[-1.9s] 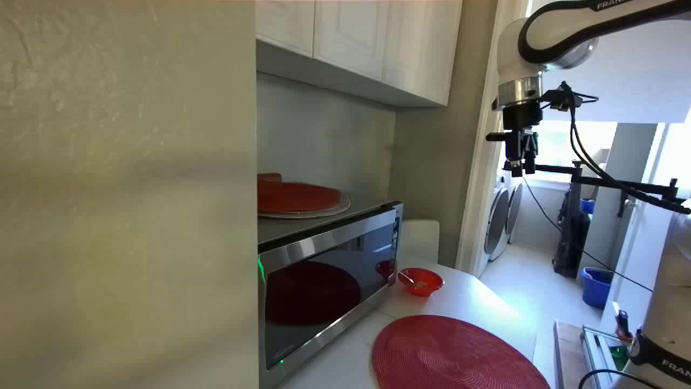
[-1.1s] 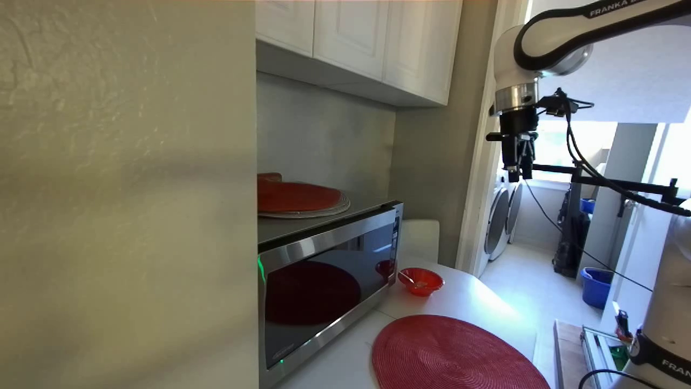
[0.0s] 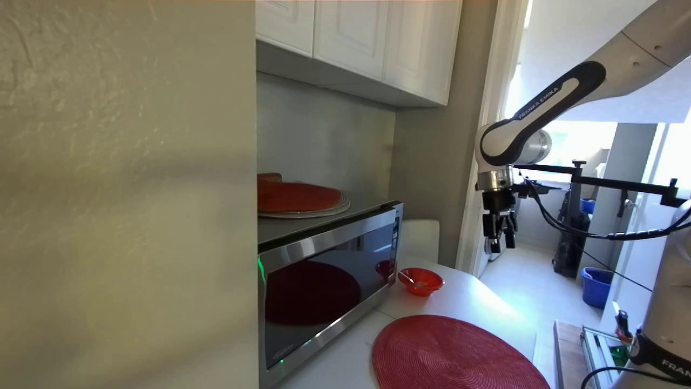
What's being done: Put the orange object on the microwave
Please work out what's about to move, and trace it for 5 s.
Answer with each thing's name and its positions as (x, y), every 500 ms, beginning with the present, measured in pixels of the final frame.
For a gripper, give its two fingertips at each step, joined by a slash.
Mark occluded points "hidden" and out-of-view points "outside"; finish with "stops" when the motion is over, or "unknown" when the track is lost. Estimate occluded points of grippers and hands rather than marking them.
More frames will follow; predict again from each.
gripper: (510, 247)/(497, 252) (499, 246)/(485, 249) (482, 267)/(467, 267) (482, 268)/(467, 268) (498, 284)/(492, 285) (497, 284)/(492, 285) (487, 296)/(483, 296) (469, 311)/(469, 311) (447, 311)/(446, 312) (444, 316)/(443, 318) (444, 317)/(443, 319)

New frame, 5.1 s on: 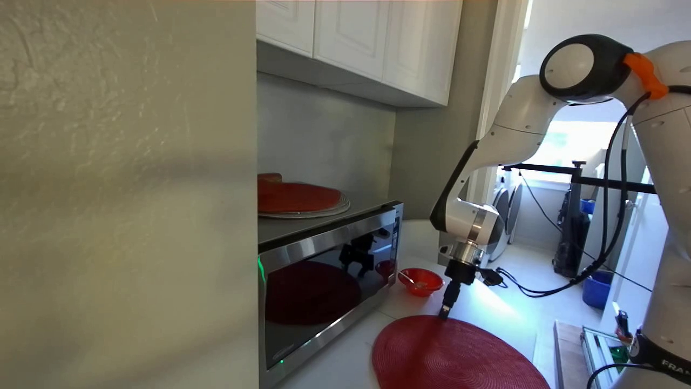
gripper: (444, 317)/(443, 319) (449, 320)/(450, 324) (456, 324)/(461, 330) (462, 331)/(469, 338) (461, 334)/(468, 340) (458, 327)/(464, 335) (459, 317)/(465, 327) (471, 319)/(476, 334) (468, 325)/(472, 341) (468, 328)/(471, 344) (462, 322)/(463, 337)

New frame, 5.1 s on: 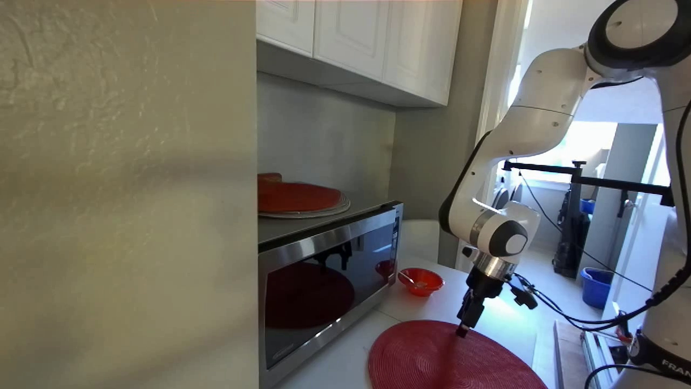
round red-orange placemat: (459, 374) (459, 374) (459, 374) (459, 373) (459, 373) (462, 370) (464, 370) (463, 368) (460, 366) (451, 366) (451, 360)
gripper: (461, 319)/(460, 334) (462, 319)/(461, 335) (463, 325)/(461, 341) (461, 327)/(459, 342) (461, 327)/(459, 342) (458, 332)/(457, 341) (457, 335)/(456, 342) (458, 344)/(458, 344) (465, 341)/(465, 341) (446, 336)/(446, 336) (443, 333)/(443, 333)

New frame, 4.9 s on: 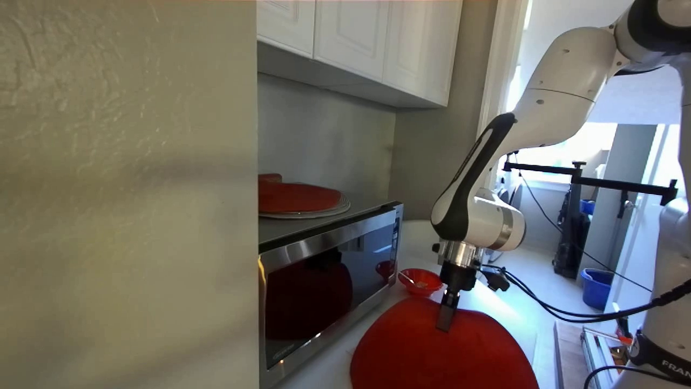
round red-orange placemat: (445, 366) (466, 342) (485, 295) (494, 224) (477, 185) (468, 167) (444, 151) (369, 128) (315, 123) (289, 121) (275, 119)
gripper: (441, 336)/(441, 336) (448, 305)/(448, 305) (473, 239)/(473, 239) (477, 153)/(477, 153) (454, 100)/(454, 100) (451, 101)/(451, 101) (434, 73)/(434, 73) (364, 39)/(364, 39) (312, 54)/(312, 54) (294, 52)/(294, 52) (293, 54)/(293, 54)

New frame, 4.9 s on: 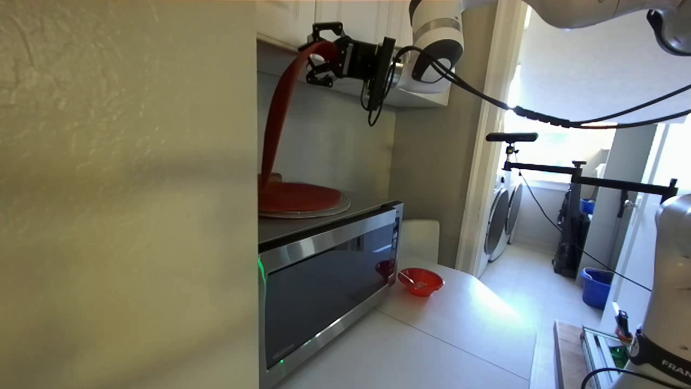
round red-orange placemat: (278, 117) (269, 127) (260, 137) (262, 148) (263, 158) (270, 165) (280, 170) (285, 175) (295, 179) stops
gripper: (293, 51)/(293, 51) (293, 54)/(293, 54) (272, 68)/(272, 68) (250, 50)/(250, 50) (271, 80)/(271, 80) (286, 111)/(286, 111) (290, 120)/(290, 120) (309, 119)/(309, 119) (320, 140)/(320, 140) (316, 154)/(316, 154) (303, 154)/(303, 154)

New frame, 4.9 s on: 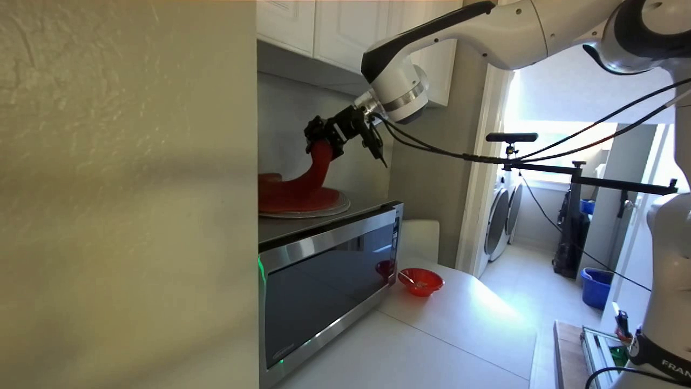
round red-orange placemat: (295, 185) (295, 186) (295, 186) (297, 189) (300, 192) (293, 193) (293, 194) (298, 195) stops
gripper: (305, 154)/(305, 154) (293, 154)/(293, 154) (301, 153)/(301, 153) (320, 162)/(320, 162) (325, 181)/(325, 181) (319, 183)/(315, 180) (329, 180)/(313, 168) (361, 167)/(339, 155) (370, 165)/(347, 155) (369, 168)/(346, 158) (372, 177)/(348, 168)

